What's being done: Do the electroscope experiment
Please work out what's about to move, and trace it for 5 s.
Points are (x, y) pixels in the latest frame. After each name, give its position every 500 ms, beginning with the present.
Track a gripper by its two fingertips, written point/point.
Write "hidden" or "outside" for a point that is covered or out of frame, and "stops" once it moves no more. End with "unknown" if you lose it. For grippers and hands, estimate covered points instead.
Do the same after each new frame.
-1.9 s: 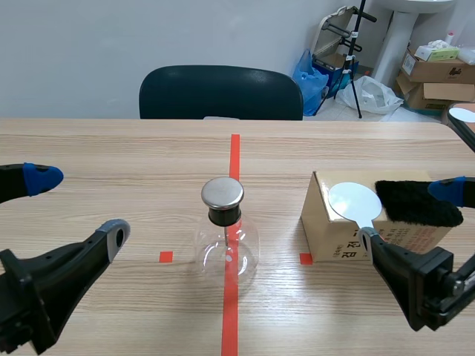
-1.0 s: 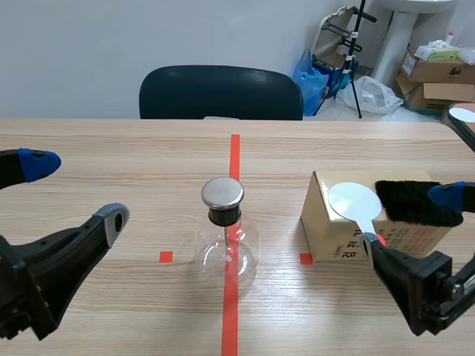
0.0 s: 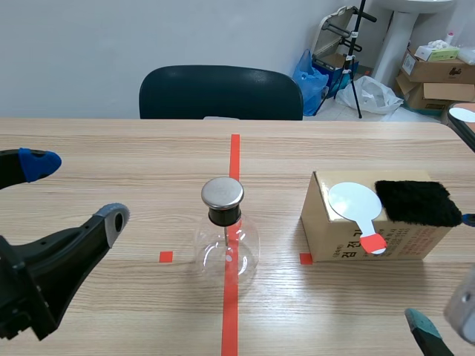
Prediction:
robot's right gripper: (412, 317)/(463, 233) (402, 326)/(434, 242) (368, 297)/(396, 232) (355, 266)/(382, 209) (349, 261)/(374, 205) (354, 269)/(379, 212) (360, 255)/(371, 230) (365, 242)/(365, 241) stops

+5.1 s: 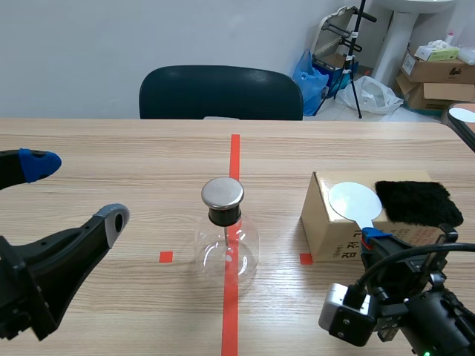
white round paddle with red-taped handle: (358, 211) (358, 211) (358, 211) (358, 211) (358, 211) (369, 190) (362, 166) (330, 159) (313, 167) stops
robot's left gripper: (64, 165)/(124, 208) (64, 165)/(124, 208) (64, 165)/(124, 208) (64, 165)/(124, 208) (64, 165)/(124, 208) (66, 167)/(123, 208) (124, 243)/(124, 243) (163, 273)/(163, 273) (181, 261)/(181, 261) stops
robot's right gripper: (365, 242)/(365, 241) (365, 242)/(365, 241) (365, 242)/(365, 241) (365, 242)/(365, 241) (365, 242)/(365, 241) (380, 228)/(381, 227) (375, 193)/(376, 192) (331, 185)/(331, 184) (315, 199)/(316, 198) stops

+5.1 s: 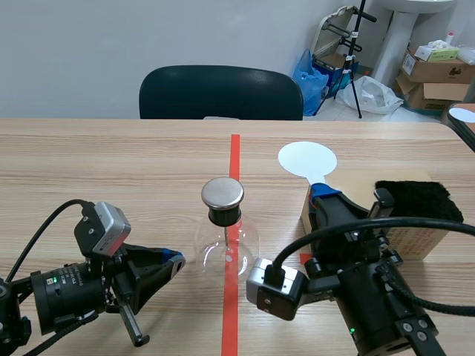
white round paddle with red-taped handle: (310, 169) (310, 169) (312, 169) (312, 169) (312, 169) (312, 169) (312, 169) (304, 170) (260, 181) (228, 197) (228, 197)
robot's right gripper: (316, 199)/(316, 197) (316, 199)/(316, 197) (317, 198)/(318, 197) (317, 198)/(318, 197) (317, 198)/(318, 197) (317, 198)/(318, 197) (317, 198)/(318, 197) (316, 199)/(316, 198) (272, 213)/(272, 211) (247, 227)/(247, 226) (247, 227)/(247, 226)

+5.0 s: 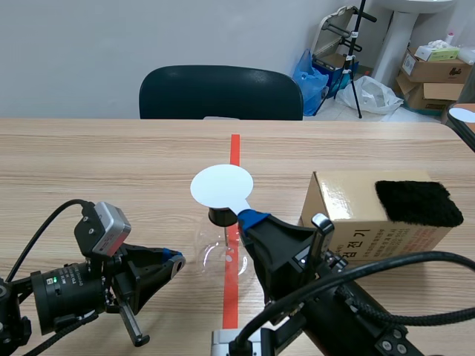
white round paddle with red-taped handle: (228, 197) (228, 197) (272, 178) (314, 171) (355, 166) (288, 175) (232, 194) (227, 197) (241, 192) (310, 169) (334, 166)
robot's right gripper: (247, 227)/(247, 226) (247, 227)/(247, 226) (281, 209)/(281, 208) (336, 195)/(336, 194) (355, 194)/(356, 193) (297, 203)/(297, 202) (246, 227)/(246, 226) (246, 227)/(246, 226) (252, 223)/(252, 222) (314, 198)/(315, 197) (337, 195)/(337, 194)

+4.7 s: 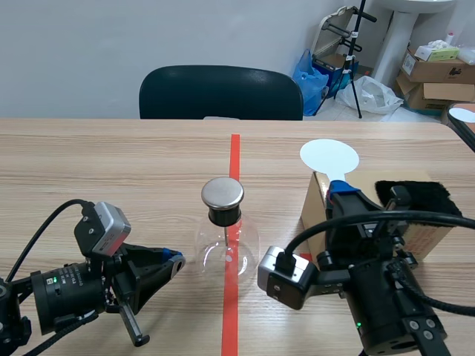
white round paddle with red-taped handle: (332, 166) (335, 166) (334, 166) (334, 166) (334, 166) (334, 166) (334, 166) (334, 166) (334, 166) (338, 162) (389, 163)
robot's right gripper: (334, 195)/(334, 194) (337, 195)/(337, 194) (336, 195)/(336, 194) (337, 195)/(337, 194) (337, 195)/(337, 194) (337, 195)/(337, 194) (337, 195)/(337, 194) (336, 195)/(337, 194) (336, 195)/(337, 194) (336, 195)/(336, 194) (400, 190)/(401, 189)

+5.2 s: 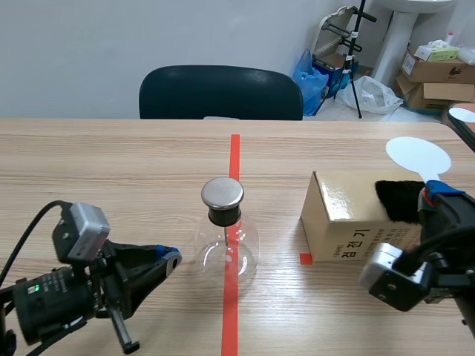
white round paddle with red-taped handle: (422, 165) (445, 194) (434, 211) (433, 213) (422, 217) (427, 221) (444, 223) (451, 224) stops
robot's left gripper: (180, 257)/(180, 257) (115, 279)/(115, 279) (92, 286)/(92, 286) (83, 235)/(91, 353) (79, 227)/(96, 338) stops
robot's right gripper: (429, 195)/(430, 194) (455, 225)/(456, 224) (442, 241)/(442, 241) (442, 244)/(443, 244) (427, 251)/(427, 250) (420, 253)/(421, 252) (424, 256)/(425, 255) (441, 258)/(442, 257) (446, 258)/(447, 257) (424, 261)/(425, 260) (413, 260)/(414, 260)

